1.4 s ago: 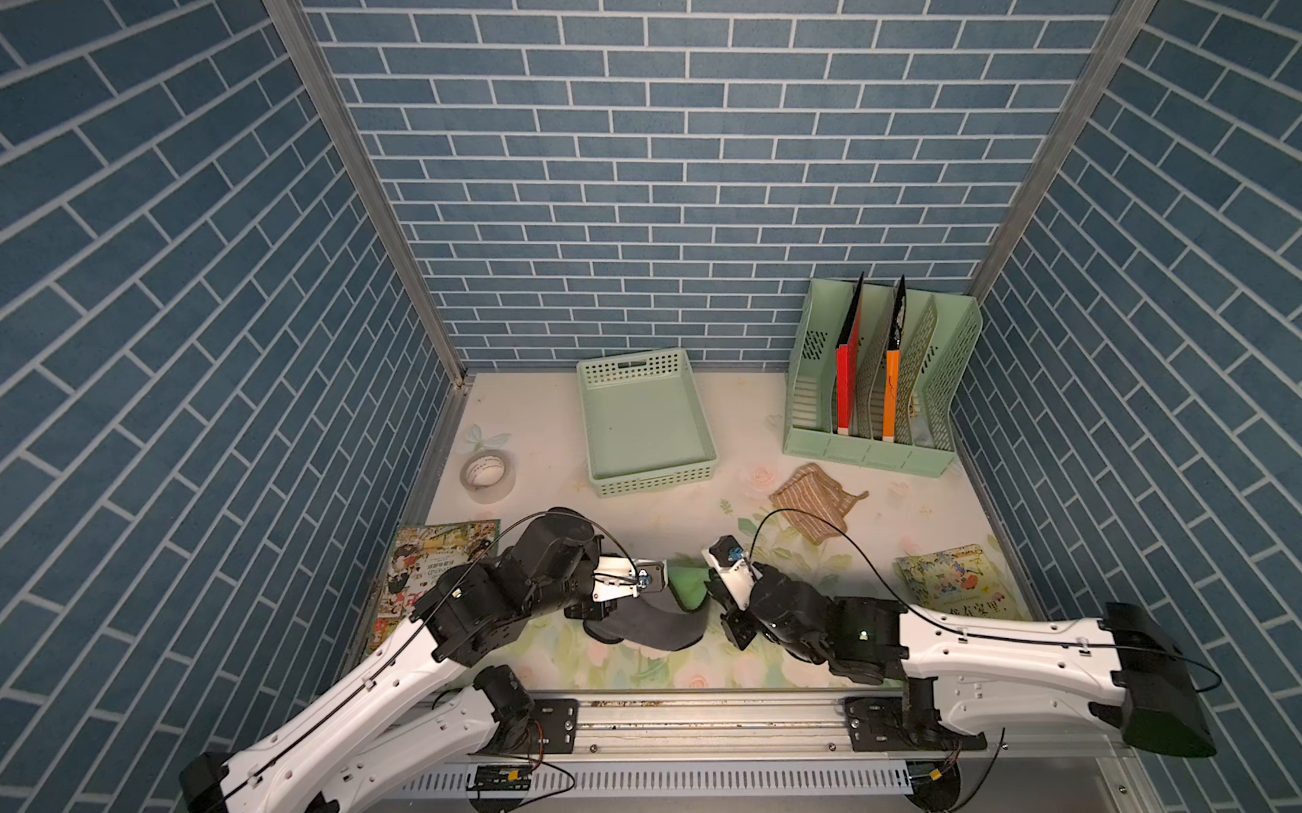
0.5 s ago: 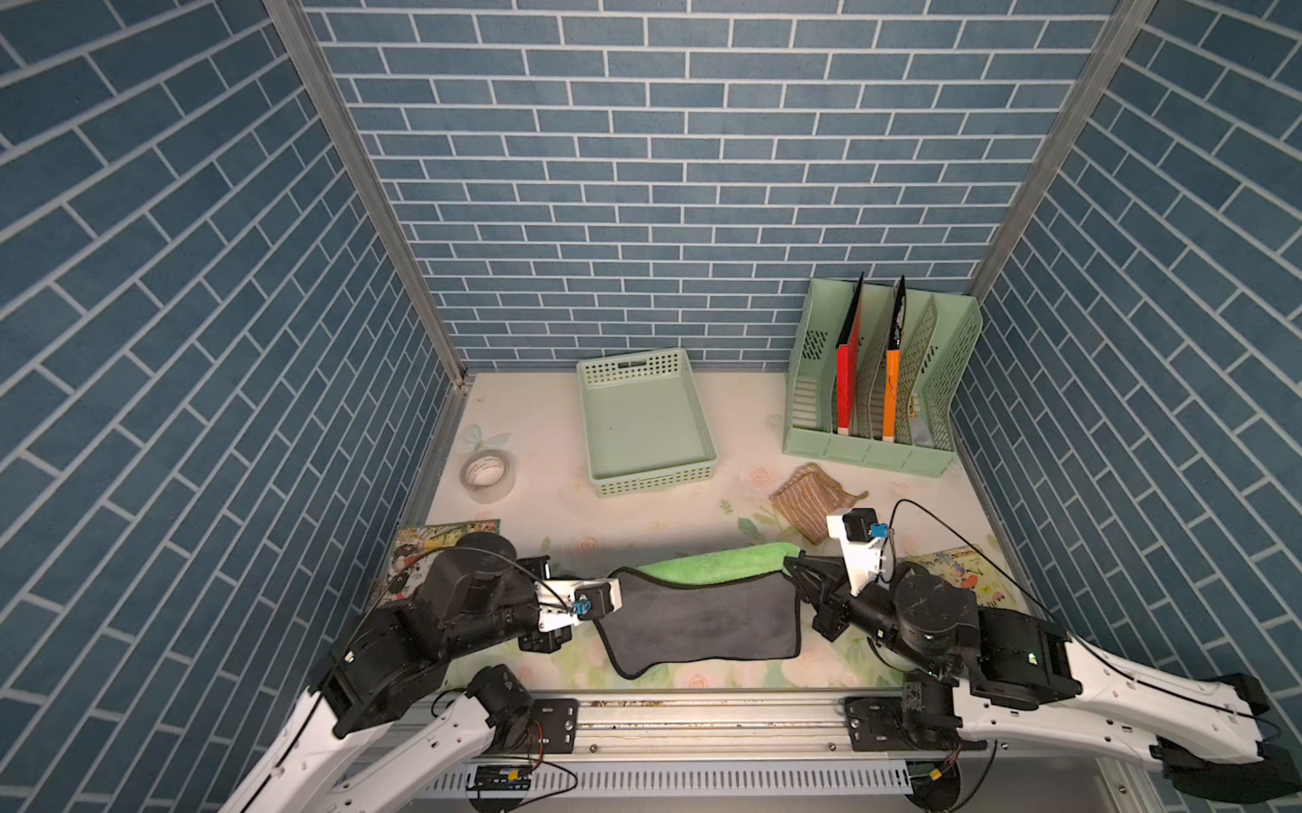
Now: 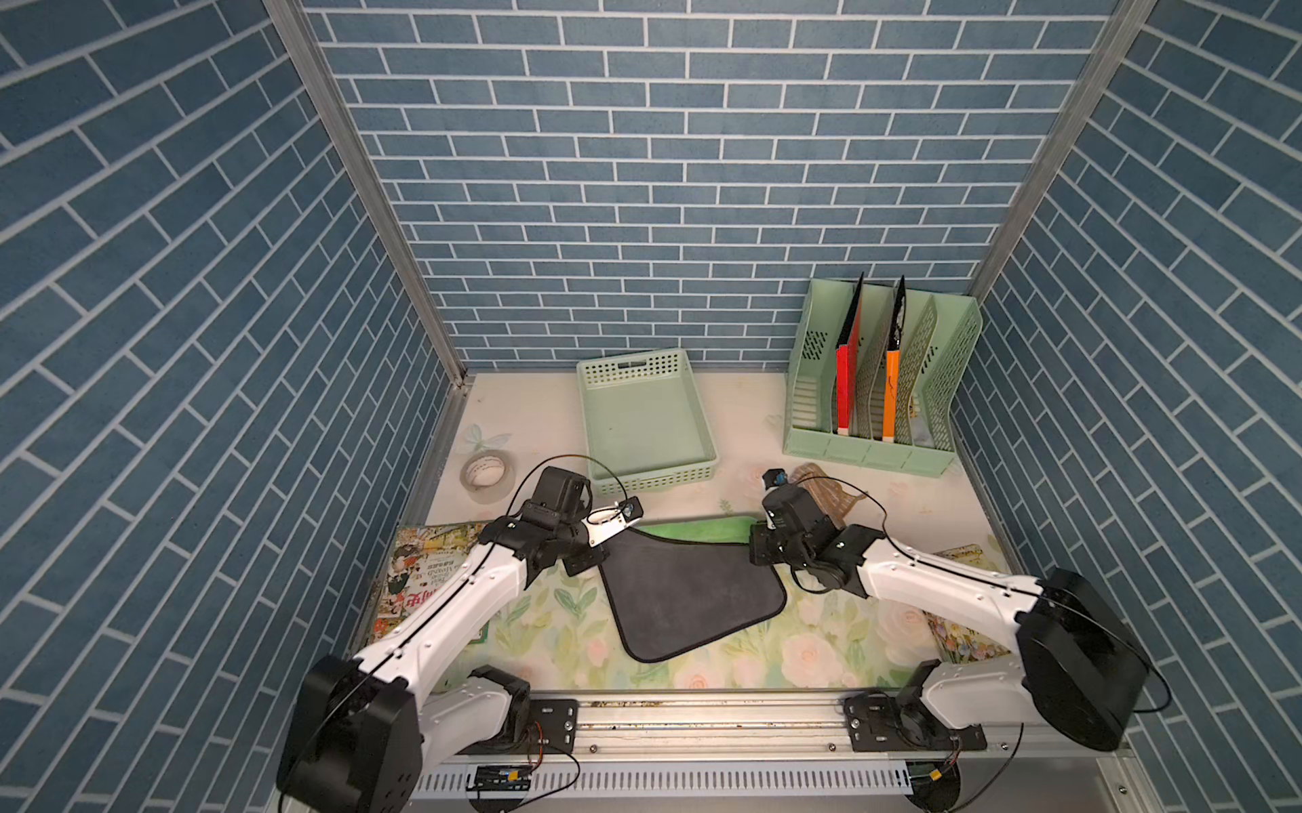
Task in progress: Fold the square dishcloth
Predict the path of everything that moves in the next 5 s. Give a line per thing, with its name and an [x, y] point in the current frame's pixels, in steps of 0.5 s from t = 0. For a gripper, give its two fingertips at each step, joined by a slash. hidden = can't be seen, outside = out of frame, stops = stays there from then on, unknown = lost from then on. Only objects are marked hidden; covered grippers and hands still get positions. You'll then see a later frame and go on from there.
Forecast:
robot's left gripper: [602, 533]/[603, 536] [589, 484]/[603, 505] [658, 593]/[659, 618] [669, 608]/[668, 630] [648, 632]/[645, 647] [668, 587]/[667, 607] [679, 614]/[676, 634] [653, 653]/[648, 668] [637, 556]/[638, 573] [631, 548]/[632, 566] [625, 535]/[625, 537]
robot's right gripper: [754, 532]/[755, 531] [711, 476]/[741, 472] [698, 540]/[717, 532] [670, 526]/[688, 520] [674, 481]/[693, 476] [699, 530]/[721, 521] [691, 507]/[712, 501] [697, 493]/[718, 488] [703, 532]/[720, 525] [716, 567]/[730, 560] [696, 586]/[712, 575]

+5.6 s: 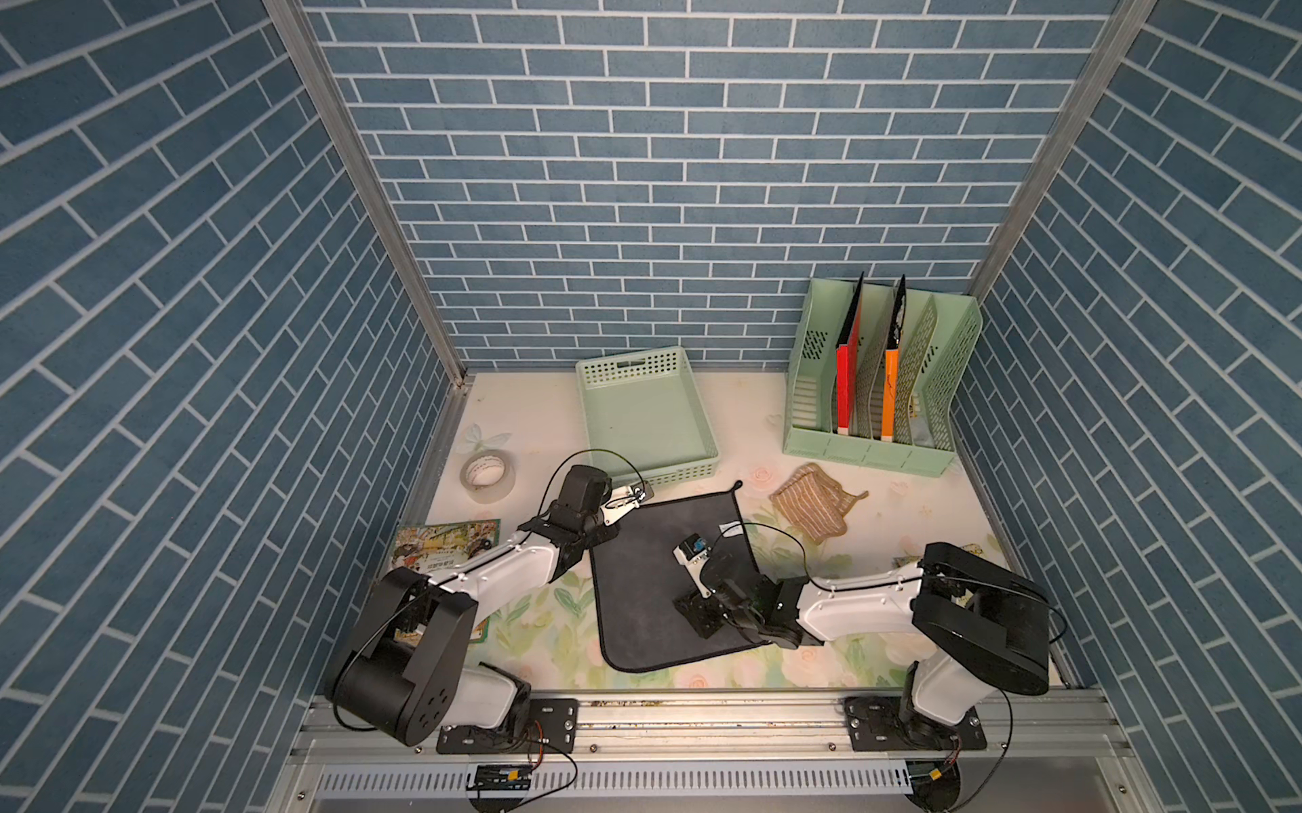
robot's left gripper: [597, 489]/[608, 512] [636, 567]/[635, 594] [625, 654]/[616, 679] [623, 655]/[623, 658] [588, 615]/[587, 617] [588, 602]/[588, 605] [586, 598]/[586, 600] [586, 586]/[586, 588] stops
robot's right gripper: [675, 606]/[688, 596] [687, 573]/[703, 565] [682, 525]/[694, 521] [693, 530]/[704, 526] [695, 550]/[717, 535] [696, 668]/[713, 633] [705, 643]/[712, 630] [697, 624]/[713, 600] [699, 649]/[715, 621] [703, 661]/[715, 636] [706, 641]/[707, 639]

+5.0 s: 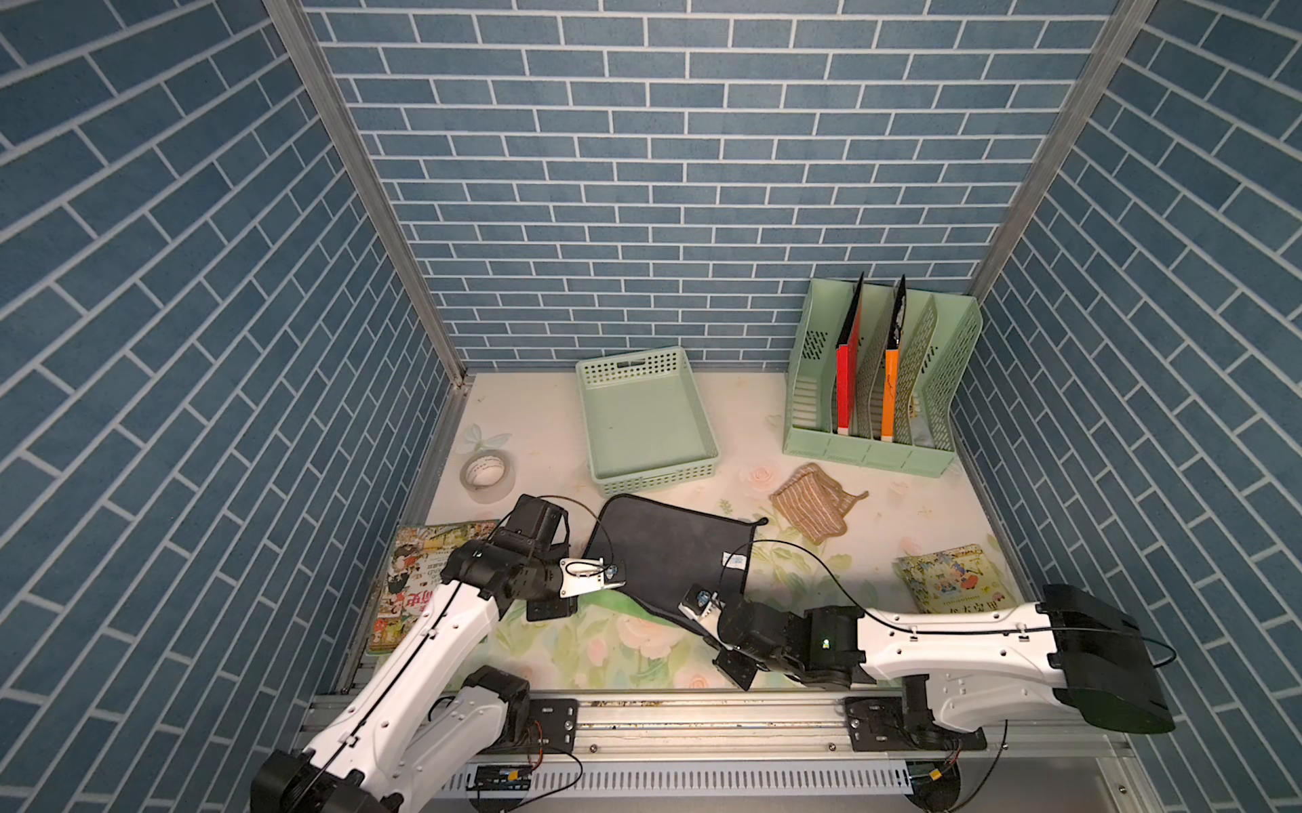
robot's left gripper: [578, 586]/[578, 589] [582, 571]/[582, 573] [599, 506]/[600, 508] [602, 498]/[603, 500] [601, 484]/[612, 509] [607, 510]/[616, 541] [603, 530]/[610, 559] [600, 532]/[606, 561] [594, 520]/[601, 549] [587, 529]/[594, 557] [593, 515]/[603, 548]
robot's right gripper: [706, 641]/[707, 639] [710, 591]/[711, 590] [720, 567]/[721, 566] [720, 552]/[721, 551] [724, 551]/[727, 548] [733, 533]/[747, 522] [698, 561]/[708, 553] [734, 579]/[741, 576] [707, 596]/[712, 593] [704, 566]/[712, 562] [723, 542]/[727, 541]

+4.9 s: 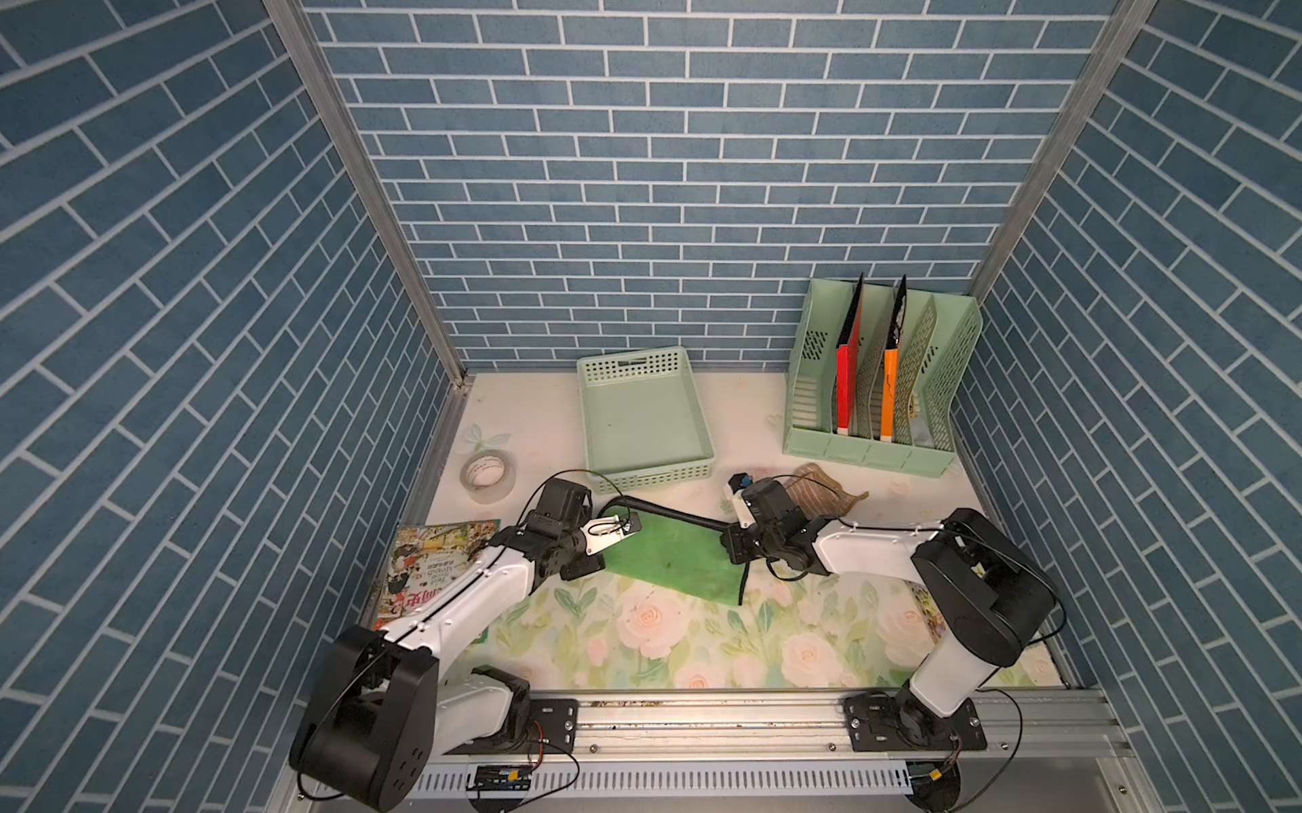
green and grey dishcloth: [671, 551] [677, 573] [673, 602] [680, 604] [682, 599] [690, 581] [690, 581] [690, 579] [691, 577] [692, 571] [696, 563]
robot's left gripper: [588, 523]/[598, 555] [597, 531]/[606, 561] [620, 517]/[629, 546] [638, 490]/[649, 521] [646, 563]/[648, 598] [657, 628]/[649, 662] [662, 628]/[658, 644] [664, 626]/[663, 630] [668, 624]/[668, 628] [671, 577]/[671, 581] [681, 542]/[682, 546]
robot's right gripper: [721, 541]/[727, 540] [727, 587]/[730, 586] [711, 645]/[715, 643] [697, 594]/[702, 592] [661, 534]/[662, 534] [688, 523]/[689, 523] [689, 524]/[691, 523] [692, 518]/[701, 515] [700, 583]/[709, 578] [711, 557]/[720, 554] [744, 534]/[767, 525]

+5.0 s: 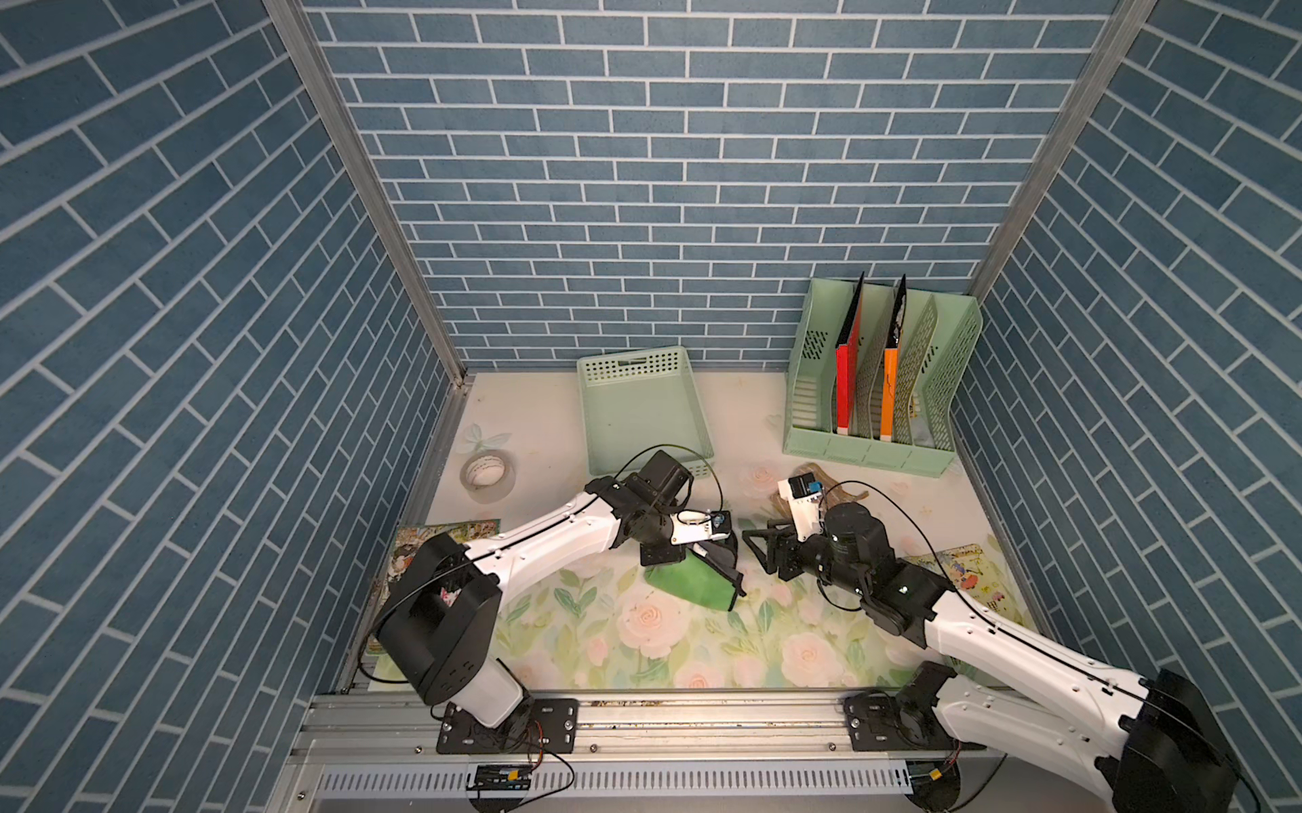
robot's left gripper: [681, 542]/[682, 546] [676, 505]/[681, 532] [673, 526]/[676, 548] [661, 542]/[663, 555] [658, 536]/[662, 554] [658, 533]/[663, 555] [644, 538]/[654, 565] [544, 471]/[591, 489] [515, 486]/[566, 490] [509, 486]/[560, 487] [506, 471]/[557, 470]
robot's right gripper: [744, 534]/[767, 525] [742, 562]/[764, 551] [733, 558]/[758, 551] [711, 541]/[722, 539] [692, 560]/[700, 557] [682, 581]/[691, 578] [749, 468]/[794, 460] [909, 471]/[967, 488] [882, 489]/[935, 499] [856, 478]/[906, 477] [848, 484]/[899, 479]

